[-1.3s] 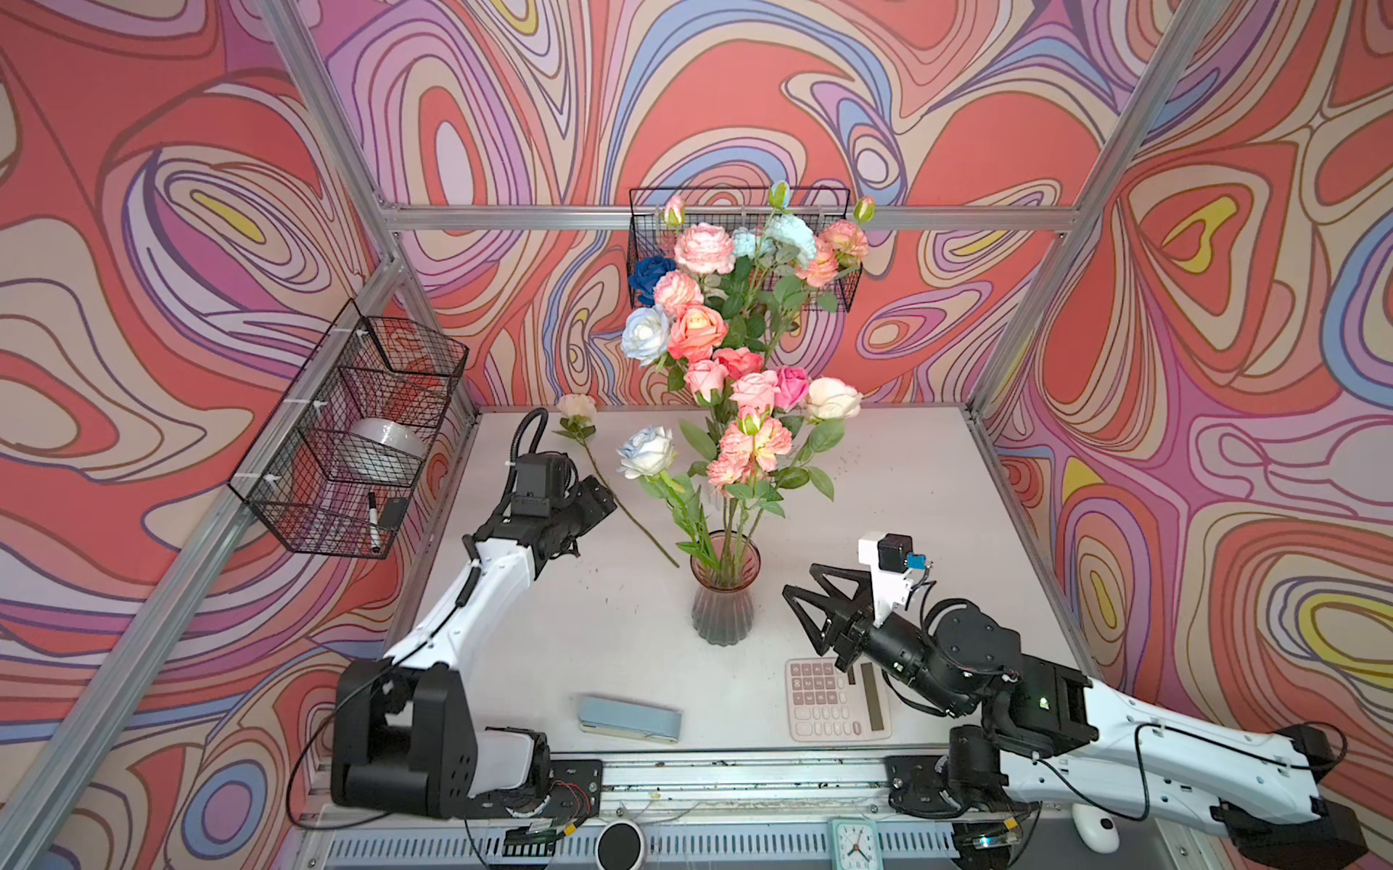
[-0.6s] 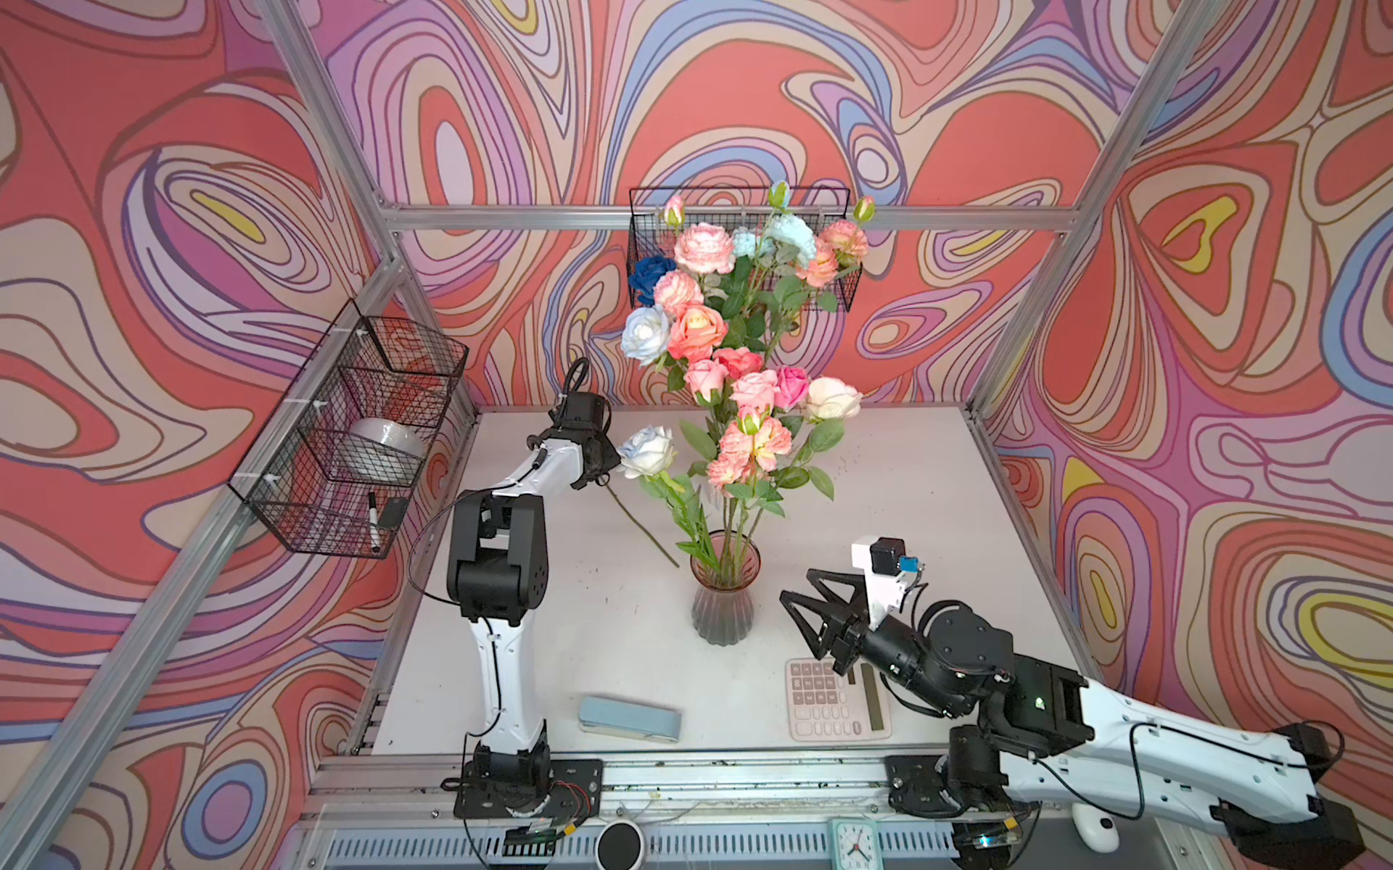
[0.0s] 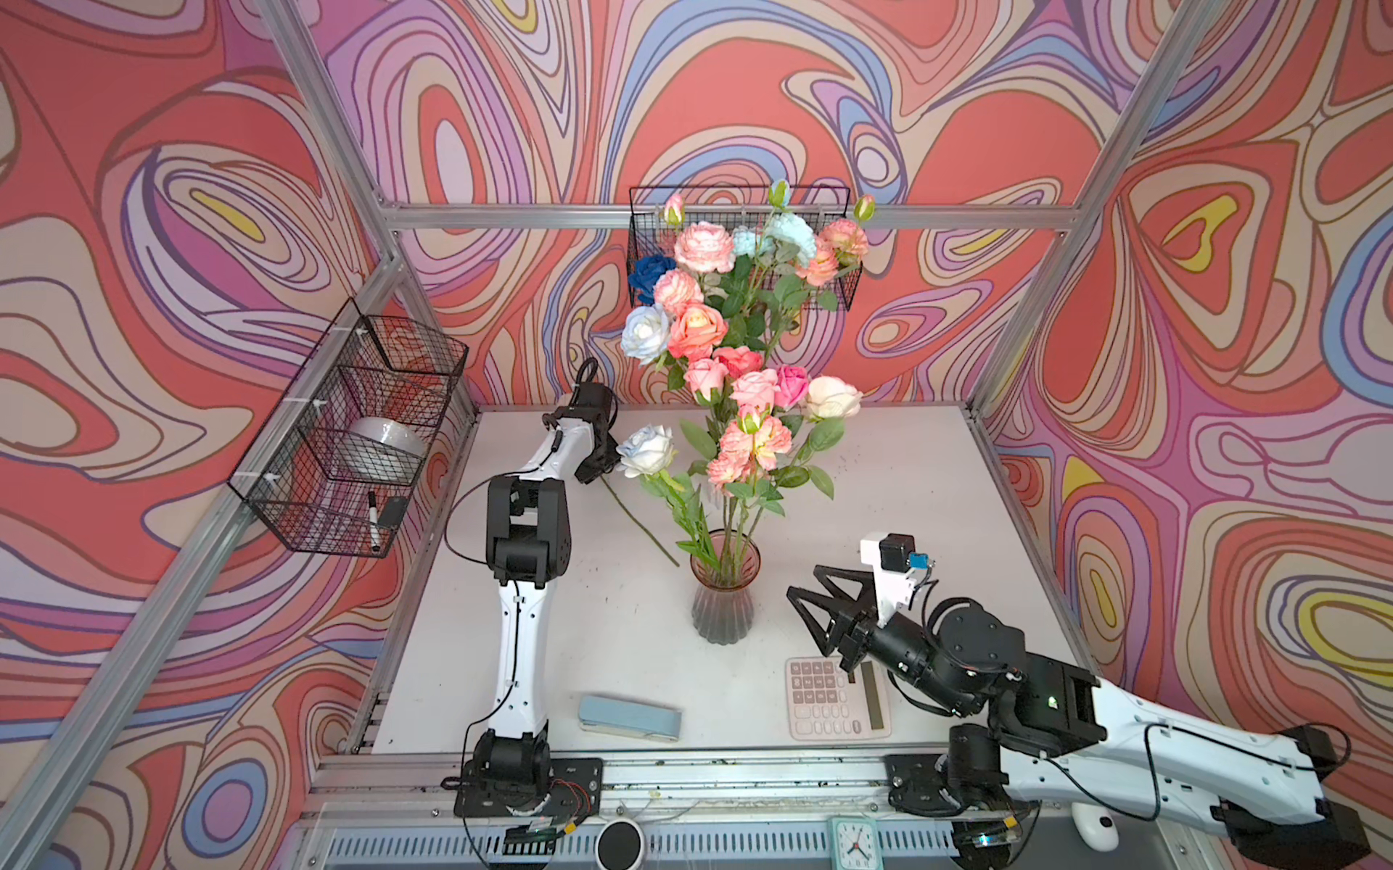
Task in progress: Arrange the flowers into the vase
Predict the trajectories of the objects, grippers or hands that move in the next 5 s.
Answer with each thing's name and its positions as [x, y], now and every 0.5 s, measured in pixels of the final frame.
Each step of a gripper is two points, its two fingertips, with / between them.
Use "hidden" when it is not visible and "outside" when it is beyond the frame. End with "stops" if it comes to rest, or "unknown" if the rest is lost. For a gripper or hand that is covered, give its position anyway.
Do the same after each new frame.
pale pink long-stemmed rose: [609, 485] [602, 493] [587, 501] [571, 529] [557, 548] [555, 559] [590, 555] [628, 508] [644, 472] [636, 463] [656, 470]
robot's left gripper: [590, 474]/[606, 462] [590, 481]/[591, 480] [572, 474]/[574, 473] [560, 512]/[562, 511] [547, 546]/[548, 545] [568, 568]/[569, 568] [594, 577]/[599, 582] [563, 557]/[599, 588] [559, 553]/[598, 574] [563, 552]/[602, 570] [566, 550]/[605, 566]
robot's right gripper: [789, 590]/[813, 572] [796, 586]/[820, 568] [807, 582]/[831, 564] [788, 591]/[812, 571] [691, 665]/[711, 631] [577, 660]/[608, 615] [589, 636]/[589, 636] [674, 586]/[674, 586] [694, 514]/[694, 514] [711, 477]/[711, 477] [704, 523]/[704, 523]

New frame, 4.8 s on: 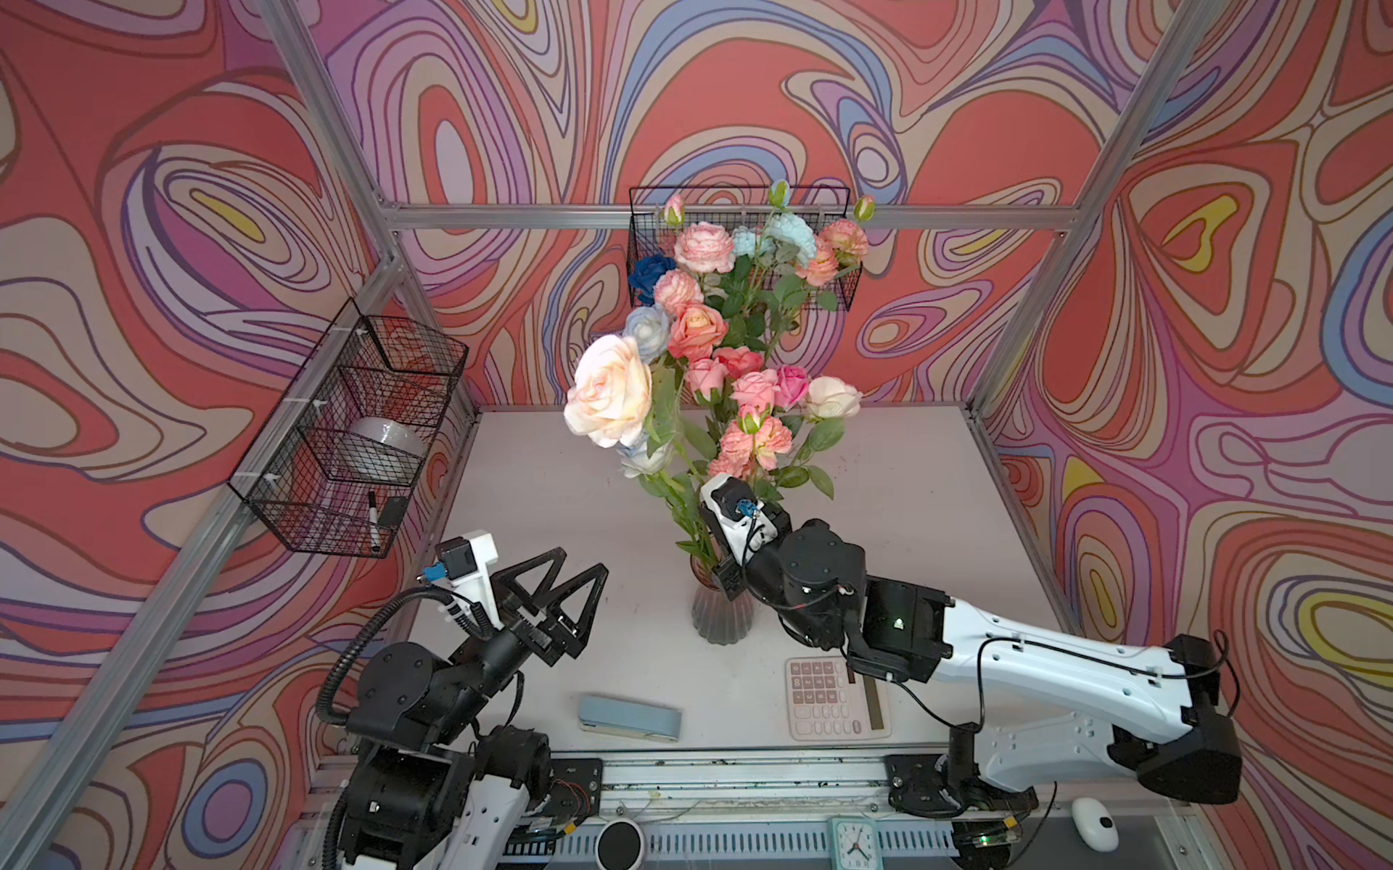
pale pink long-stemmed rose: [657, 450] [655, 500] stops
robot's left gripper: [565, 551]/[604, 567] [569, 547]/[608, 559] [525, 561]/[569, 557] [501, 575]/[551, 536] [494, 528]/[550, 508] [504, 540]/[556, 527] [523, 533]/[577, 526] stops
robot's right gripper: [702, 507]/[702, 507] [692, 553]/[717, 535] [727, 595]/[762, 564] [798, 569]/[844, 558] [826, 564]/[887, 561] [837, 558]/[901, 559] [861, 523]/[927, 531] [879, 493]/[935, 501] [875, 510]/[926, 513] stops

